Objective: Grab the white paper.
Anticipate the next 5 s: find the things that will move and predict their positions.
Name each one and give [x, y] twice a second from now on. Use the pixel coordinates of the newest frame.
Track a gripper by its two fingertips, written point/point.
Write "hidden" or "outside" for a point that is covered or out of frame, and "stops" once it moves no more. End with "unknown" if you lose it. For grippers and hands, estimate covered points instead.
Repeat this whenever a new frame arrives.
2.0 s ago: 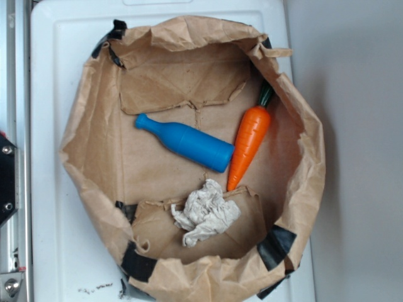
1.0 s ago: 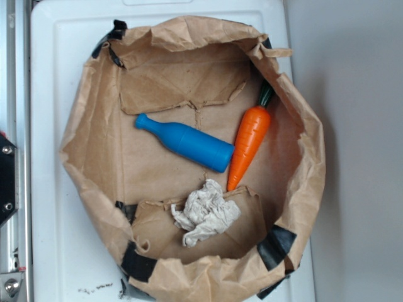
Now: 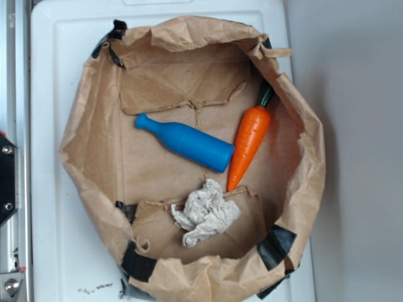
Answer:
black robot gripper: outside outside [176, 167]/[192, 101] [252, 156]/[281, 109] [205, 129]/[249, 88] [140, 153]/[200, 107] [131, 158]/[190, 114] [142, 160]/[192, 123] [155, 167]/[199, 130] [156, 206]/[199, 167] [179, 245]/[220, 198]

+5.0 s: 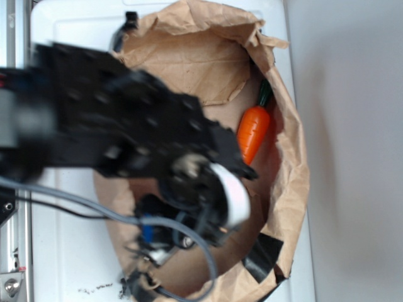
blue plastic bottle: hidden [188, 143] [186, 140] hidden [186, 140] [186, 140] [186, 140] [179, 142] hidden hidden [178, 142]
black robot gripper: [179, 245]/[220, 198] [185, 245]/[224, 202] [186, 232]/[219, 198] [190, 217]/[218, 188] [224, 150]/[249, 125] [227, 129]/[253, 105] [215, 169]/[250, 129] [188, 210]/[224, 169] [178, 235]/[212, 193] [180, 239]/[212, 194] [181, 244]/[211, 197]

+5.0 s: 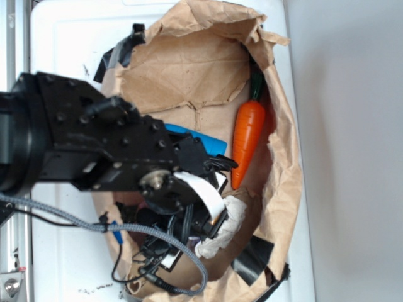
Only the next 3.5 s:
crumpled white paper: [217, 224] [220, 223] [223, 222] [229, 221] [235, 220] hidden [259, 219] [264, 195]
blue plastic bottle: [178, 142] [178, 141] [178, 140] [178, 138] [178, 137] hidden hidden [178, 128]
orange toy carrot: [249, 130] [249, 130] [249, 130] [249, 130] [258, 128] [273, 123] [264, 123] hidden
black robot gripper: [181, 244]/[211, 197] [186, 243]/[215, 194] [191, 242]/[219, 191] [200, 238]/[225, 188] [221, 231]/[242, 188] [248, 223]/[263, 198] [244, 224]/[262, 201] [248, 193]/[264, 172]

